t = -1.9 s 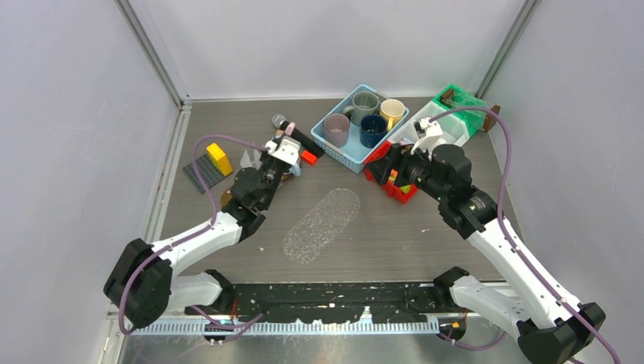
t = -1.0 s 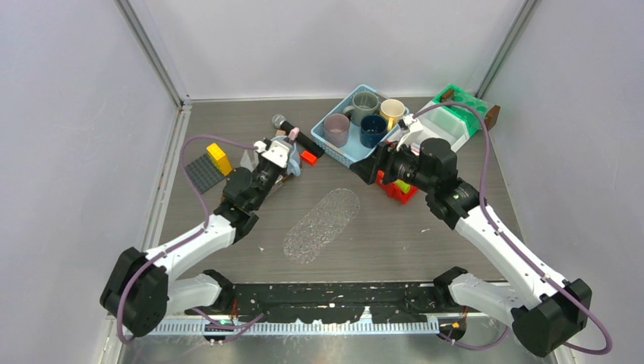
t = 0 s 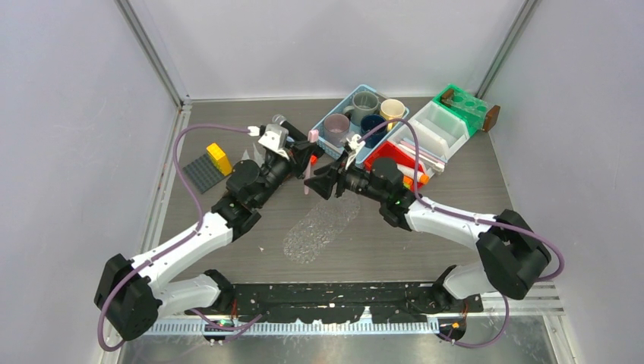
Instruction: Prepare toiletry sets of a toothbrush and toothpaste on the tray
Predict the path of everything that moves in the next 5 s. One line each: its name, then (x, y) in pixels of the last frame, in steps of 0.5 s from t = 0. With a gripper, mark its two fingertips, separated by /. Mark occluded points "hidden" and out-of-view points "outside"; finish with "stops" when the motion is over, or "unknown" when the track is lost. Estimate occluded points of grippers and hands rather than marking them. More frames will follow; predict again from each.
robot's left gripper: (313, 142)/(314, 142) (308, 141)/(317, 145) (284, 123)/(310, 133) (295, 136)/(316, 144) (308, 140)/(316, 143) (309, 141)/(311, 142) (292, 144)/(295, 146) (285, 138)/(288, 140) (283, 145)/(286, 147) (283, 150)/(286, 152) (283, 155)/(286, 158)
robot's right gripper: (306, 180)/(315, 171) (307, 176)/(308, 176) (309, 176)/(310, 175) (309, 177)/(311, 176) (309, 180)/(310, 179) (309, 183)/(315, 175) (330, 180)/(347, 164) (364, 173)/(389, 160) (368, 175)/(393, 163) stops

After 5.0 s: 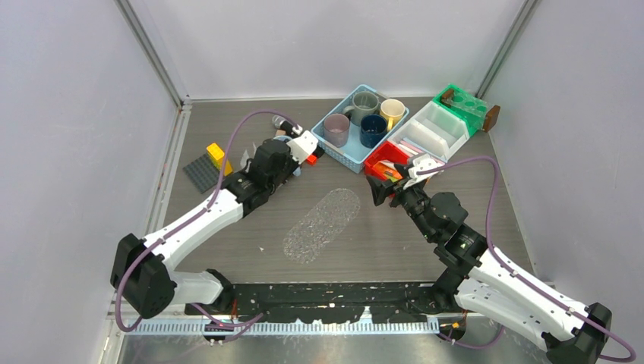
robot's left gripper: (283, 156)/(286, 159) (283, 157)/(286, 160) (281, 157)/(285, 161) (276, 153)/(288, 163) (256, 141)/(282, 155) (225, 153)/(256, 164) (220, 167)/(252, 177) (222, 168)/(252, 178) (224, 168)/(254, 178) stops
robot's right gripper: (369, 175)/(394, 164) (369, 175)/(394, 164) (369, 176)/(394, 164) (369, 177)/(395, 165) (380, 163)/(409, 157) (426, 148)/(451, 158) (443, 154)/(453, 171) (440, 163)/(445, 176) (437, 165)/(440, 175) (437, 166)/(439, 171) (442, 158)/(444, 164)

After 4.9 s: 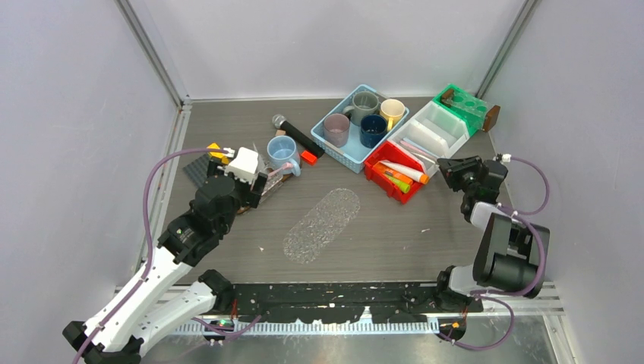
pale grey toothbrush: (423, 152) (432, 140) (392, 153) (355, 167) (339, 183) (339, 181) (336, 180) (336, 173) (336, 168) (334, 167) (330, 166)
robot's left gripper: (227, 169)/(255, 179) (241, 167)/(268, 180) (267, 164)/(289, 183) (299, 168)/(313, 189) (319, 172)/(326, 191) (322, 180)/(326, 195) (321, 178)/(326, 191) (303, 166)/(317, 167) (319, 167)/(331, 159) (320, 165)/(330, 153) (325, 167)/(332, 158)
robot's right gripper: (440, 161)/(442, 166) (453, 146)/(456, 151) (418, 139)/(424, 140) (375, 160)/(381, 157) (340, 182)/(343, 175) (333, 185)/(335, 177) (330, 184)/(333, 177) (331, 175)/(336, 168) (332, 169)/(338, 163) (334, 169)/(341, 163) (329, 171)/(336, 165)

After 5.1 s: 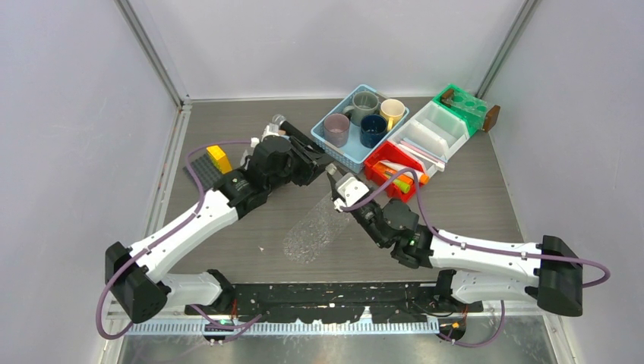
pale grey toothbrush: (329, 166) (325, 153) (306, 164) (276, 183) (257, 193) (253, 192) (253, 190) (253, 189) stops
robot's left gripper: (326, 165)/(331, 159) (329, 161)/(330, 160) (314, 176)/(315, 175) (271, 195)/(272, 195) (250, 206)/(251, 206) (252, 203)/(253, 203) (253, 200)/(254, 200) (253, 199)/(255, 199) (254, 196)/(257, 196) stops
robot's right gripper: (329, 172)/(336, 166) (329, 179)/(341, 168) (343, 183)/(364, 166) (355, 186)/(377, 170) (372, 191)/(395, 175) (378, 192)/(402, 177) stops

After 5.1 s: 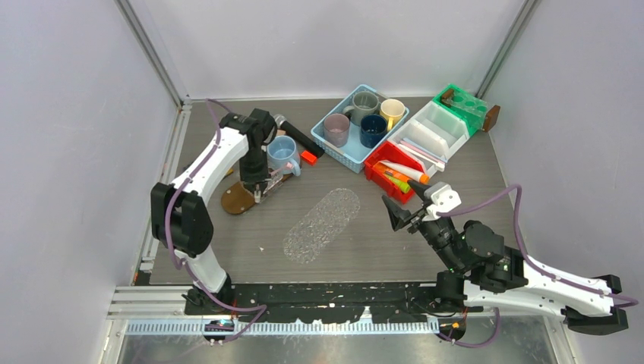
robot's left gripper: (256, 194)/(260, 194) (253, 193)/(264, 192) (242, 180)/(264, 176) (217, 171)/(251, 167) (207, 172)/(242, 171) (201, 175)/(236, 174) stops
robot's right gripper: (381, 195)/(405, 180) (381, 198)/(405, 182) (380, 196)/(407, 180) (382, 162)/(414, 151) (373, 131)/(400, 125) (377, 129)/(399, 128) (394, 105)/(411, 107) (399, 109)/(405, 110) (400, 109)/(403, 110) stops

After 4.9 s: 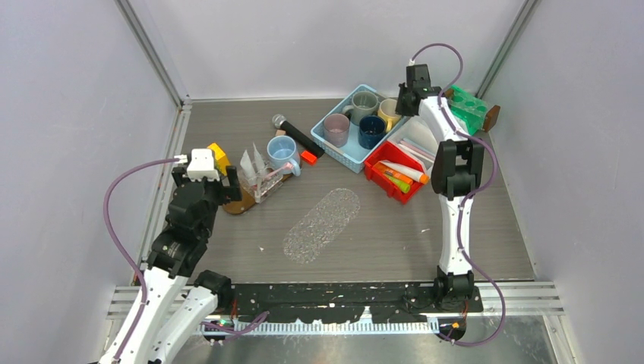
yellow mug: (390, 112) (397, 102) (376, 120) (350, 152) (346, 174) (345, 179) (343, 181) (330, 165) (250, 138) (220, 173) (225, 186)
robot's left gripper: (202, 174)/(235, 173) (207, 166)/(242, 166) (219, 159)/(250, 158) (264, 165)/(291, 167) (302, 168)/(329, 170) (324, 171)/(342, 172) (330, 174)/(332, 174) (314, 158)/(316, 158) (230, 133)/(231, 133) (200, 174)/(202, 173) (210, 192)/(212, 192)
robot's right gripper: (398, 113)/(400, 113) (408, 97)/(410, 97) (390, 100)/(393, 100) (361, 142)/(364, 141) (356, 163)/(358, 162) (356, 166)/(359, 165) (352, 168)/(363, 165) (357, 165)/(383, 158) (364, 170)/(392, 161) (374, 174)/(403, 166) (376, 176)/(405, 168)

